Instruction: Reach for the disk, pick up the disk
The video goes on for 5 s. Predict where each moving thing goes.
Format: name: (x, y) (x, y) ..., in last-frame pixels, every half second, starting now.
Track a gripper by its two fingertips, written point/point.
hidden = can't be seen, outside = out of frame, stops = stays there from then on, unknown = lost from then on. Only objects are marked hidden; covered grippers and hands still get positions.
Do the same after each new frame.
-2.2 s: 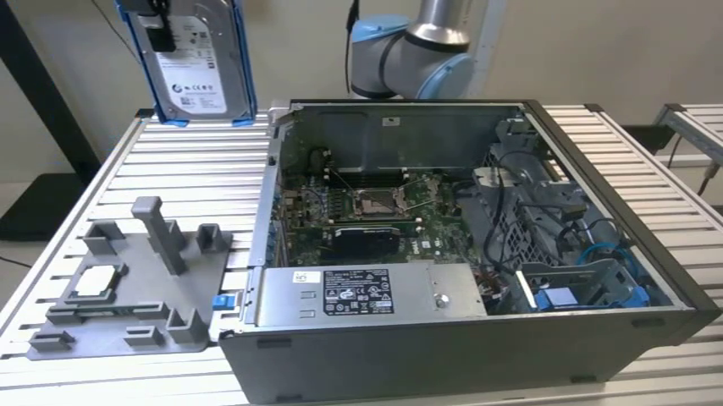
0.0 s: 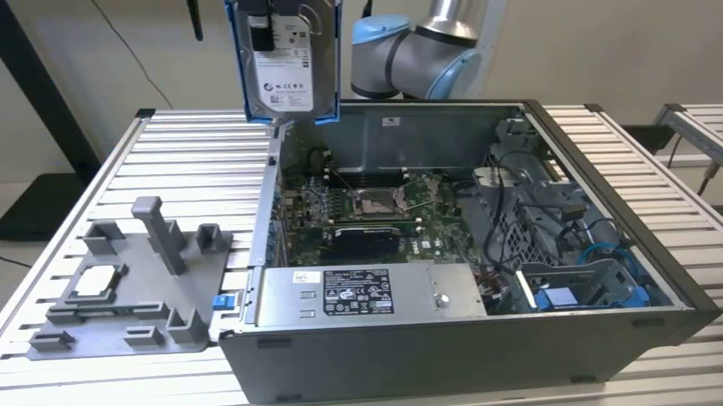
hard disk in blue caddy: (287, 47) (306, 46) (325, 45) (350, 44) (374, 44) (395, 44) (421, 44) (447, 44) (468, 44) (486, 44) (504, 44)
gripper: (294, 55)/(294, 55) (310, 50)/(310, 50) (331, 48)/(331, 48) (354, 48)/(354, 48) (379, 48)/(379, 48) (401, 48)/(401, 48) (428, 48)/(428, 48) (451, 48)/(451, 48) (471, 48)/(471, 48) (490, 48)/(490, 48) (508, 48)/(508, 48)

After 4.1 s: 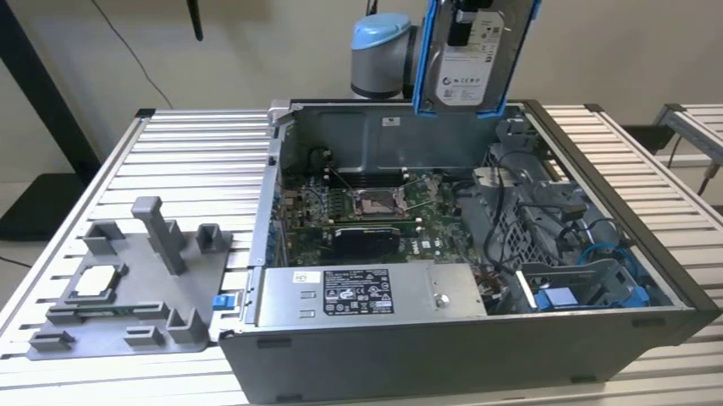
hard disk in blue caddy: (472, 44) (490, 44) (508, 44) (528, 44) (549, 45) (553, 45) (558, 48) (565, 52) (574, 58) (583, 65) (593, 73)
gripper: (475, 48)/(475, 48) (495, 48)/(495, 48) (511, 48)/(511, 48) (531, 48)/(531, 48) (549, 48)/(549, 48) (552, 48)/(552, 48) (555, 51)/(555, 51) (563, 57)/(563, 57) (571, 65)/(571, 65) (580, 73)/(580, 73) (590, 82)/(590, 82)

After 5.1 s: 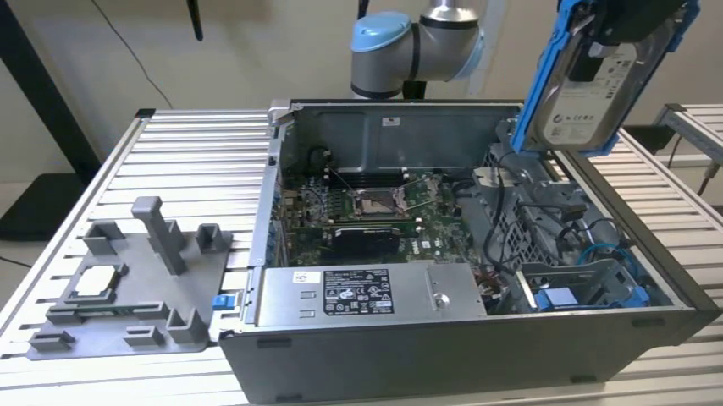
hard disk in blue caddy: (595, 74) (604, 85) (612, 95) (620, 105) (628, 115) (633, 129) (638, 142) (641, 155) (637, 166) (633, 178) (629, 188)
gripper: (592, 84)/(592, 84) (604, 94)/(604, 94) (614, 103)/(614, 103) (624, 113)/(624, 113) (633, 123)/(633, 123) (643, 135)/(643, 135) (648, 147)/(648, 147) (647, 161)/(647, 161) (644, 172)/(644, 172) (640, 183)/(640, 183) (633, 191)/(633, 191)

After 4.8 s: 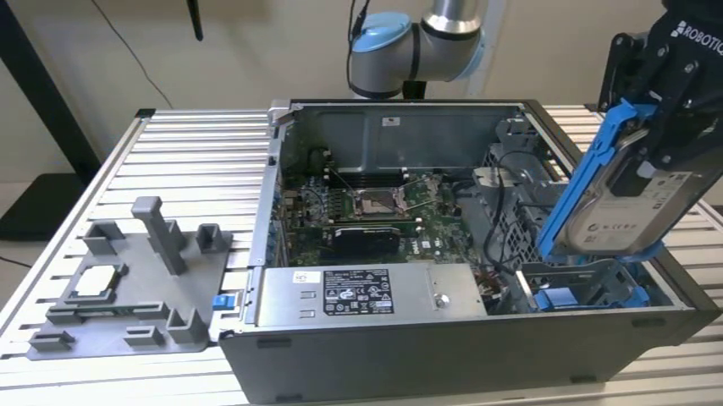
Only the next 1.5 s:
hard disk in blue caddy: (630, 185) (626, 192) (623, 198) (619, 205)
gripper: (636, 188)/(636, 188) (629, 196)/(629, 196) (625, 205)/(625, 205) (625, 205)/(625, 205)

